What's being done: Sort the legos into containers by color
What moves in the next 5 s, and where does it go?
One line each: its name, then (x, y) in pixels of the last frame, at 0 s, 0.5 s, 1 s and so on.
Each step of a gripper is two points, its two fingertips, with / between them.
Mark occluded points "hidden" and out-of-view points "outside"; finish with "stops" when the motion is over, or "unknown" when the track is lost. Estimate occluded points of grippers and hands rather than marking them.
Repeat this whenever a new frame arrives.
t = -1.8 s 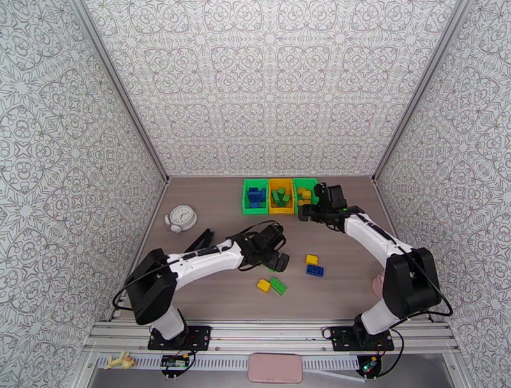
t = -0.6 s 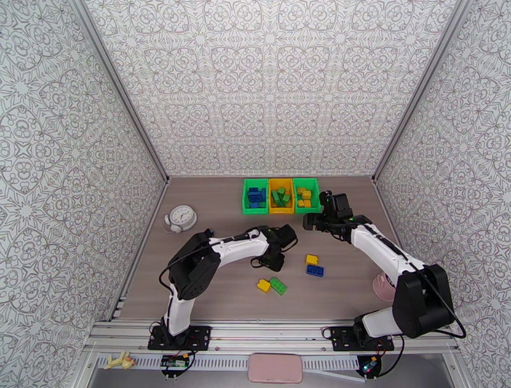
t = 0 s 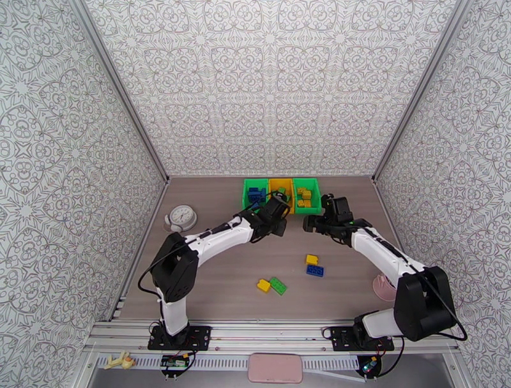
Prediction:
yellow lego brick: (312, 259) (312, 259) (312, 259) (312, 259) (312, 259) (313, 260) (312, 256) (309, 235) (306, 213) (303, 196) (302, 196)
left gripper: (273, 227)/(283, 230) (278, 192)/(287, 194) (272, 192)/(289, 198) (264, 200)/(288, 211) (266, 232)/(291, 255) (269, 240)/(292, 267) (271, 241)/(292, 269) (267, 238)/(292, 262) (264, 234)/(291, 256) (260, 238)/(288, 257) (257, 268)/(277, 286)
right gripper: (306, 224)/(327, 220) (307, 222)/(329, 220) (310, 226)/(333, 224) (313, 230)/(335, 229) (308, 249)/(328, 251) (307, 256)/(323, 258) (307, 255)/(318, 256) (303, 232)/(316, 233) (299, 210)/(313, 210) (298, 195)/(314, 195) (305, 213)/(326, 210)

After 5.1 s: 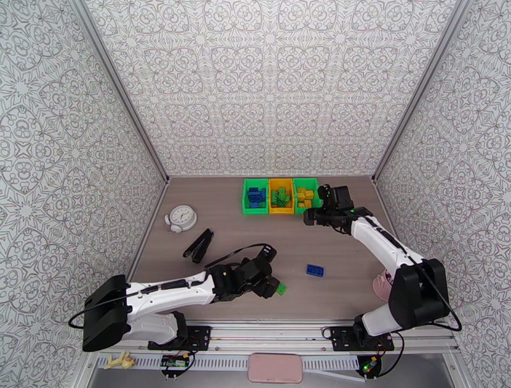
left gripper: (257, 272)/(275, 290) (258, 279)/(269, 293) (259, 281)/(267, 291) (259, 276)/(266, 284) (277, 233)/(285, 239) (296, 199)/(305, 202) (293, 192)/(306, 197) (282, 192)/(302, 201) (265, 204)/(291, 216) (245, 230)/(273, 248) (239, 240)/(267, 263)
right gripper: (306, 216)/(328, 212) (308, 222)/(330, 219) (309, 224)/(332, 220) (310, 227)/(333, 224) (315, 231)/(340, 227) (321, 234)/(348, 232) (323, 236)/(350, 235) (324, 238)/(350, 237) (320, 245)/(344, 246) (309, 260)/(329, 264) (302, 267)/(323, 272)

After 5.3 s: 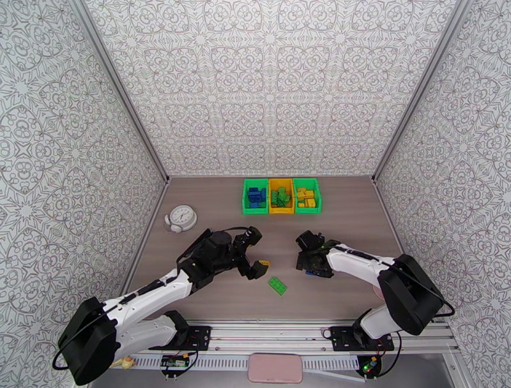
blue lego brick: (314, 271) (312, 266) (299, 249) (279, 224) (259, 199) (254, 193) stops
left gripper: (240, 240)/(267, 263) (240, 240)/(268, 263) (236, 240)/(265, 261) (230, 240)/(259, 259) (224, 240)/(253, 256) (223, 240)/(249, 256) (223, 240)/(245, 257) (220, 241)/(241, 255) (213, 243)/(236, 251) (214, 243)/(238, 252) (219, 243)/(245, 254)
right gripper: (302, 267)/(323, 272) (302, 262)/(321, 268) (291, 245)/(307, 250) (272, 220)/(287, 224) (252, 194)/(266, 198) (255, 209)/(272, 209) (264, 233)/(284, 230) (269, 262)/(289, 255) (268, 290)/(285, 281) (272, 284)/(284, 276) (279, 257)/(290, 250)

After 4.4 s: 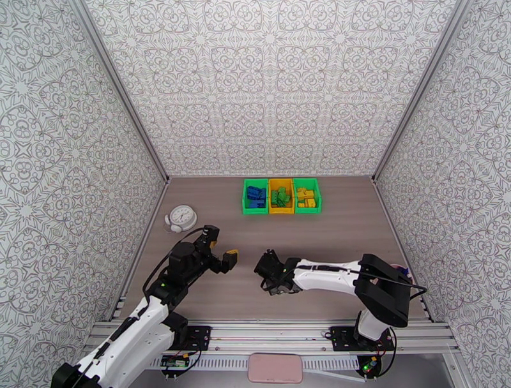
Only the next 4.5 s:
left gripper: (213, 244)/(236, 251) (218, 243)/(244, 254) (223, 242)/(252, 256) (221, 237)/(250, 249) (219, 232)/(248, 243) (198, 230)/(229, 235) (181, 228)/(213, 230) (174, 230)/(206, 229) (170, 226)/(203, 225) (170, 224)/(202, 222)
right gripper: (271, 290)/(283, 282) (277, 263)/(289, 255) (284, 236)/(295, 228) (278, 210)/(293, 206) (271, 185)/(291, 183) (285, 198)/(307, 196) (315, 213)/(342, 211) (329, 222)/(360, 222) stops

